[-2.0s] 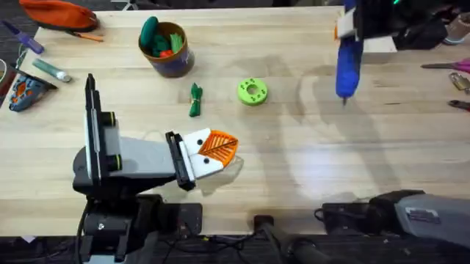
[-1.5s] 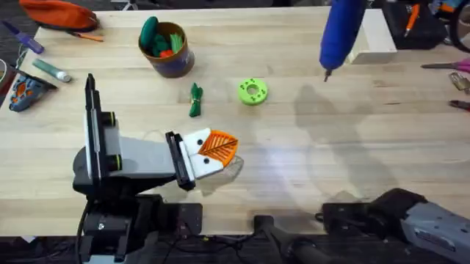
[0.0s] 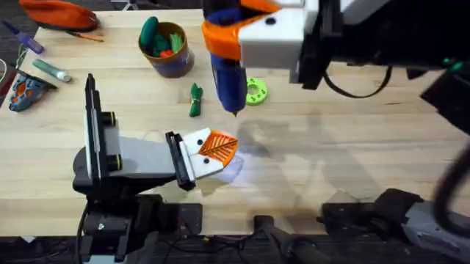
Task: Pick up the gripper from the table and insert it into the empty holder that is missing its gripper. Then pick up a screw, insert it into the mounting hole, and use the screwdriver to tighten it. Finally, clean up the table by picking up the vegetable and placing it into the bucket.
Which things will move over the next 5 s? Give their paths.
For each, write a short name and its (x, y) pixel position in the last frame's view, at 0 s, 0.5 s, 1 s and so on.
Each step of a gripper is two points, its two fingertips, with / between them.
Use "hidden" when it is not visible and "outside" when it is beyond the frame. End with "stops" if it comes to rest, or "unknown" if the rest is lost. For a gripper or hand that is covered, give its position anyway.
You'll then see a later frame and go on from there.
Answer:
blue electric screwdriver: (225, 45) (216, 60) (216, 61) (215, 62) (210, 66) (196, 72) (184, 77) (176, 77) (170, 78) stops
right gripper: (214, 9)/(203, 33) (208, 39)/(201, 67) (208, 41)/(201, 70) (208, 44)/(200, 73) (203, 50)/(196, 81) (189, 60)/(187, 95) (178, 66)/(178, 104) (168, 66)/(168, 104) (162, 65)/(162, 104) stops

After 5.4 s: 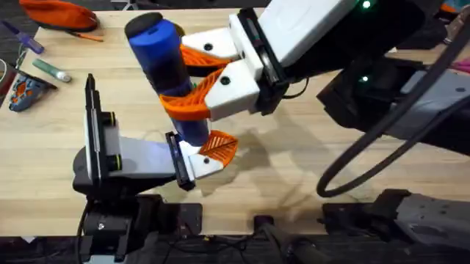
blue electric screwdriver: (169, 77) (168, 76) (168, 77) (165, 71) (169, 45) (247, 24) (299, 34) (327, 55) (330, 75) (325, 85) (324, 92)
right gripper: (161, 63)/(160, 101) (160, 61)/(159, 98) (159, 63)/(159, 99) (156, 57)/(155, 94) (155, 16)/(148, 48) (229, 1)/(226, 11) (286, 18)/(281, 32) (316, 42)/(310, 64) (317, 63)/(314, 84) (311, 75)/(313, 94) (308, 82)/(312, 103)

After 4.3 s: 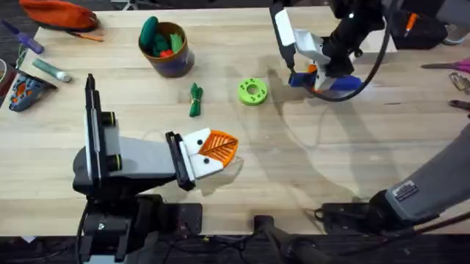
blue electric screwdriver: (325, 81) (324, 89) stops
left gripper: (237, 139)/(238, 142) (237, 139)/(238, 142) (237, 139)/(238, 142) (237, 139)/(238, 142) (237, 139)/(238, 142) (237, 139)/(238, 142) (237, 139)/(238, 142) (237, 139)/(238, 142) (237, 139)/(238, 142) (237, 139)/(238, 142) (230, 131)/(238, 141)
right gripper: (312, 72)/(314, 91) (309, 79)/(313, 99) (304, 80)/(313, 110) (304, 75)/(314, 110) (305, 41)/(308, 77) (304, 0)/(299, 11) (345, 11)/(338, 26) (329, 56)/(325, 71) (326, 53)/(322, 65) (322, 50)/(318, 60) (321, 51)/(316, 60)

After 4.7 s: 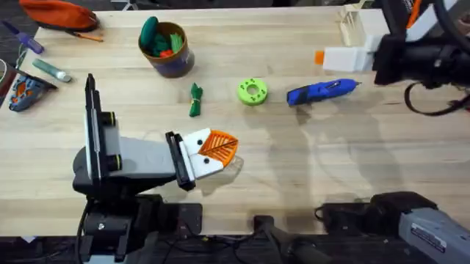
green toy vegetable bundle: (195, 100) (195, 100) (195, 100) (195, 100) (195, 100) (195, 100) (195, 100) (195, 100) (196, 101) (198, 101) (192, 84)
left gripper: (237, 139)/(238, 142) (225, 126)/(237, 140) (213, 113)/(237, 138) (181, 100)/(221, 126) (155, 81)/(201, 95) (158, 80)/(203, 88) (167, 93)/(208, 98) (176, 99)/(214, 104) (183, 102)/(215, 108) (193, 103)/(203, 105) (187, 84)/(197, 86)
right gripper: (321, 48)/(316, 58) (321, 52)/(316, 61) (320, 56)/(316, 64) (320, 58)/(316, 65) stops

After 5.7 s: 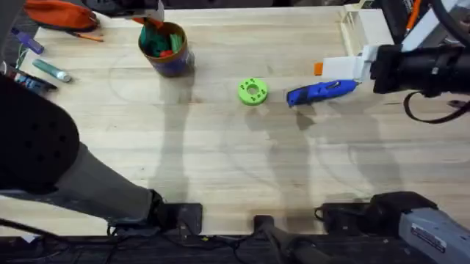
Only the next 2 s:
green toy vegetable bundle: (150, 28) (156, 33) (161, 37) (163, 38) (165, 40)
left gripper: (145, 23)/(156, 25) (151, 28)/(161, 30) (153, 31)/(167, 32) (137, 22)/(170, 22) (122, 14)/(173, 12)

